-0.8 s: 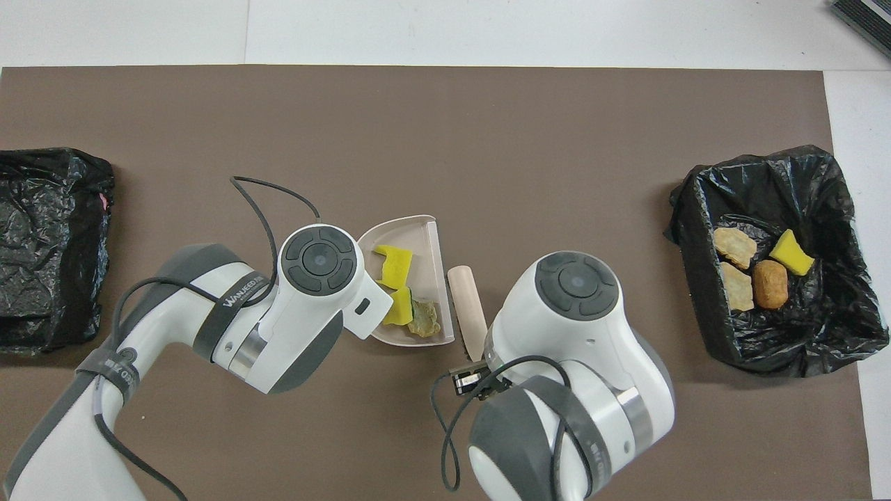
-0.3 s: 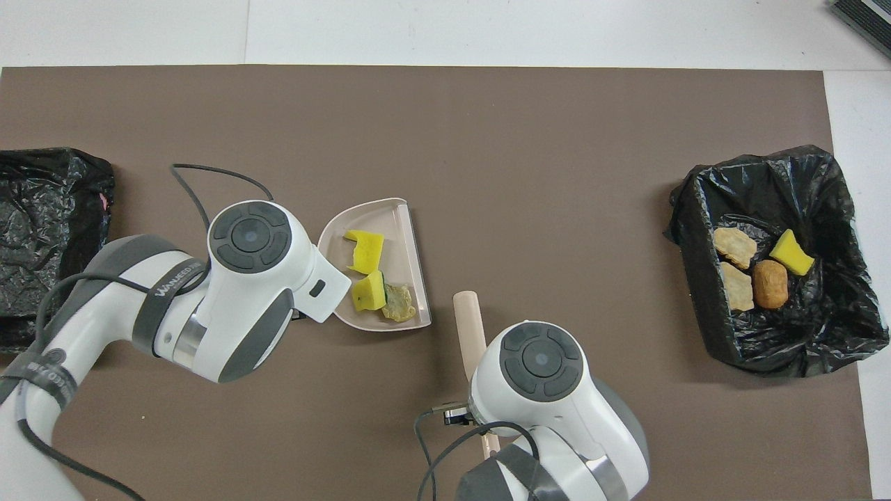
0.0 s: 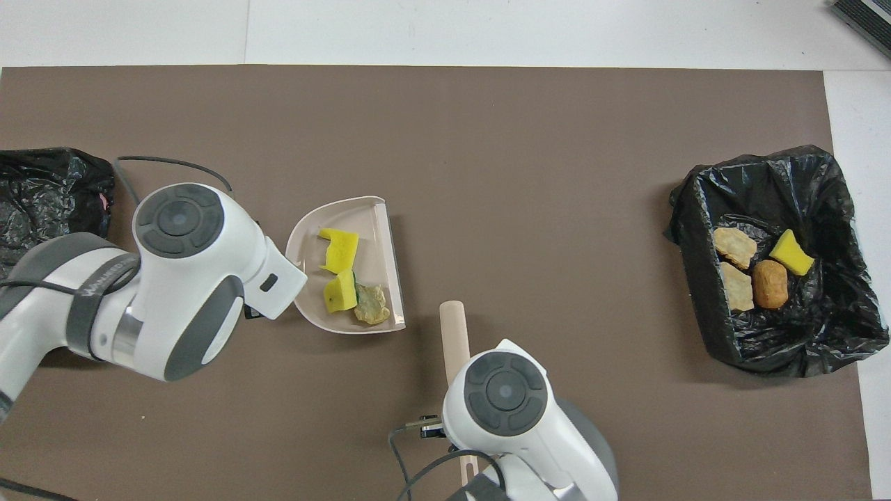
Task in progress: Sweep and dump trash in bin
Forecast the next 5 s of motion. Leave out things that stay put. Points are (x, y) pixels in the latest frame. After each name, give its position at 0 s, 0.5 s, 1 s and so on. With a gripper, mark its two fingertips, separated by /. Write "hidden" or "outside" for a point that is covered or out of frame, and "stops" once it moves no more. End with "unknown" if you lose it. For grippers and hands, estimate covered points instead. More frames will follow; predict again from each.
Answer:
beige dustpan: (338, 267) (164, 270) (3, 260) hidden hidden hidden hidden hidden (89, 193) (217, 185) (321, 195)
beige hand brush: (459, 387) (419, 413) stops
yellow sponge piece: (338, 249) (174, 252) hidden hidden hidden hidden hidden hidden hidden hidden hidden
yellow and green sponge piece: (340, 291) (166, 294) hidden hidden hidden hidden hidden hidden hidden hidden hidden
yellowish crumpled scrap: (370, 305) (200, 309) (14, 303) hidden hidden hidden hidden hidden hidden hidden hidden
robot's left gripper: (262, 285)/(260, 267) (78, 293)/(77, 273) outside outside outside outside outside outside (2, 231)/outside (196, 240)/(176, 234) (319, 245)/(300, 242)
robot's right gripper: (472, 428)/(457, 430) (429, 456)/(414, 457) (447, 439)/(395, 443) (515, 378)/(452, 386) (625, 291)/(563, 309) (753, 244)/(692, 268) (833, 236)/(766, 250) (837, 235)/(766, 241) stops

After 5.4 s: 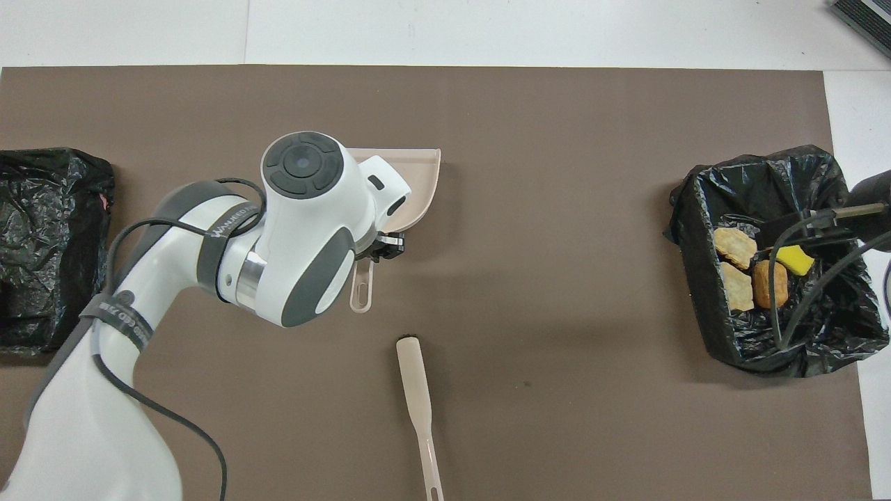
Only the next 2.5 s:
beige dustpan: (376, 205) (398, 211) (416, 216) stops
robot's left gripper: (377, 255)/(359, 254) (424, 265)/(407, 265) (437, 254)/(392, 254) (341, 256)/(282, 260) (214, 275)/(144, 268) (103, 260)/(18, 253)

